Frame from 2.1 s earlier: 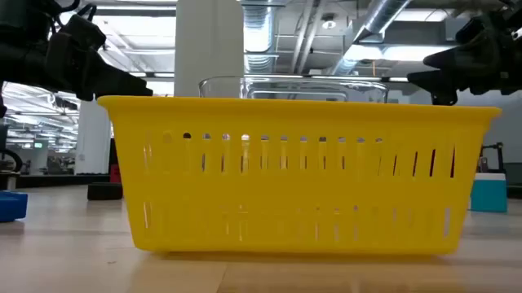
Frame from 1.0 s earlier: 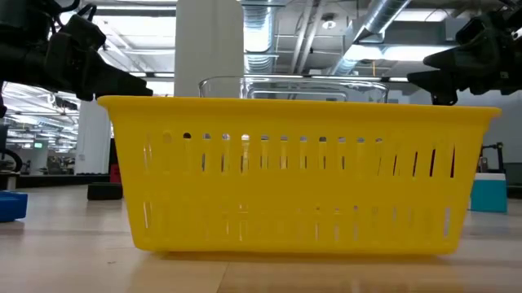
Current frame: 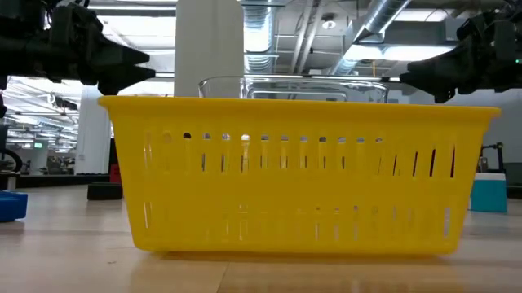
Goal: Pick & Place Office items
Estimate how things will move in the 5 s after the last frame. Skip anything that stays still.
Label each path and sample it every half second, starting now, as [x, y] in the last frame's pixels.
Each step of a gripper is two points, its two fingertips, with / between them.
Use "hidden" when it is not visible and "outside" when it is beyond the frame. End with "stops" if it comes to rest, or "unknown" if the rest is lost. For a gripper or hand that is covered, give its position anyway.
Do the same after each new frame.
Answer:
robot's left gripper: [156, 73]/[150, 59] [156, 60]/[151, 49] [150, 42]/[151, 32] [148, 42]/[151, 32] [140, 64]/[149, 54] [151, 53]/[136, 26] [121, 27]/outside [203, 58]/[219, 52] [153, 17]/[166, 11] [122, 13]/[139, 12] outside
robot's right gripper: [406, 69]/[399, 78] [411, 25]/[403, 43] [409, 32]/[401, 51] [406, 37]/[400, 55] [405, 39]/[400, 56] [435, 6]/[419, 29] outside/[438, 16] outside/[434, 18] outside/[445, 13] outside/[445, 13] outside/[441, 13]

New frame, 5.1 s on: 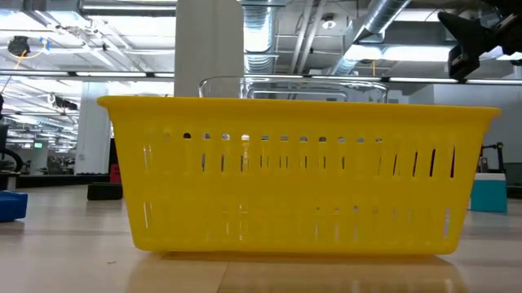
robot's left gripper: outside outside outside outside outside outside outside [146, 52]/[156, 54] [133, 76]/[143, 78] [128, 87]/[137, 89] [113, 101]/[123, 106]
robot's right gripper: outside/[440, 15] outside/[440, 15] outside/[442, 15] outside/[440, 19] outside/[439, 18] outside/[442, 20] outside/[443, 18] outside/[443, 23] [469, 1]/[444, 28] stops

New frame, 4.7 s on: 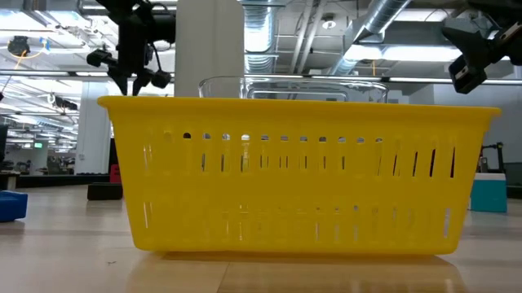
small red box: [122, 175] [122, 175] [122, 175] [122, 175] [122, 175] [122, 175] [122, 175] [120, 175] [127, 169] hidden [184, 102]
robot's left gripper: [126, 93]/[133, 95] [102, 104]/[113, 111] [55, 106]/[68, 114] [88, 121]/[102, 122] [100, 153]/[116, 154] [111, 163]/[135, 164] [111, 173]/[130, 175] [117, 172]/[127, 174] [125, 159]/[136, 159] [132, 143]/[140, 138] [168, 62]/[167, 48]

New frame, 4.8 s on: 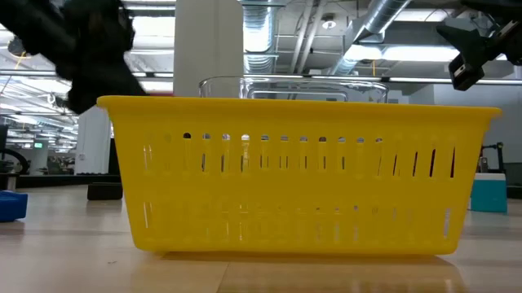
small red box: [159, 110] [221, 90] [283, 70] [295, 86] [300, 112] [304, 131] [302, 133] [298, 133] [297, 132] [298, 126] [307, 127]
clear container: [293, 140] [293, 140] [293, 140] [293, 140] [293, 140] [293, 140] [293, 140] [293, 140] [293, 140] [293, 140] [303, 141]
robot's left gripper: [148, 111]/[151, 101] [208, 43]/[207, 29] [284, 50]/[287, 44] [288, 84]/[289, 77] [293, 127]/[296, 123] [290, 149]/[293, 146] [288, 151]/[291, 148] [288, 152]/[291, 148] [287, 153]/[289, 150] [293, 148]/[295, 144] [296, 144]/[300, 142]
robot's right gripper: [460, 1]/[438, 28] [459, 3]/[437, 28] [459, 7]/[437, 32] [459, 8]/[437, 33] [459, 10]/[437, 35] [459, 12]/[437, 36] [459, 12]/[437, 36] [459, 12]/[437, 37] [459, 13]/[437, 38] stops

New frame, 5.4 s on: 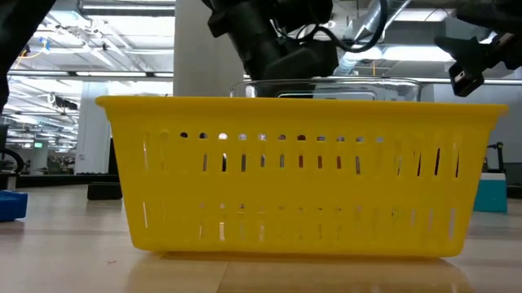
small red box: [321, 149] [297, 156] [287, 153] [267, 151] [253, 151] [247, 145] [270, 114] [288, 125] [291, 130] [295, 136] [300, 144]
clear container: [325, 142] [323, 143] [321, 143] [311, 144] [301, 144] [291, 143] [283, 143] stops
robot's left gripper: [313, 153]/[316, 152] [287, 169]/[290, 170] [279, 150]/[283, 150] [262, 148]/[266, 148] [259, 142]/[260, 139] [238, 148]/[237, 145] [259, 105]/[260, 101] [280, 124]/[285, 123] [285, 121]/[291, 120] [289, 132]/[294, 132] [280, 125]/[283, 123]

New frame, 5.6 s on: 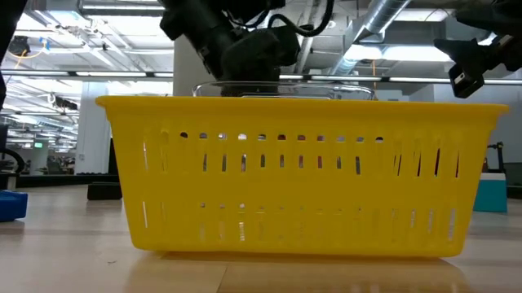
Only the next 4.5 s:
small red box: [306, 153] [301, 160] [297, 166] [292, 173] stops
robot's left gripper: [289, 142]/[292, 139] [289, 152]/[292, 149] [292, 150]/[296, 146] [306, 91]/[309, 86] [237, 38]/[240, 32] [200, 61]/[201, 58] [183, 56]/[183, 53] [176, 60]/[175, 56] [170, 55]/[167, 47] [168, 54]/[165, 46]
robot's right gripper: [456, 19]/[436, 43] [456, 18]/[436, 42] [456, 19]/[436, 42] [456, 21]/[436, 44] [431, 32]/[418, 50] [377, 72]/[377, 83] [311, 110]/[312, 119] [292, 136]/[292, 142] [288, 143]/[280, 142] [281, 142]/[274, 141]

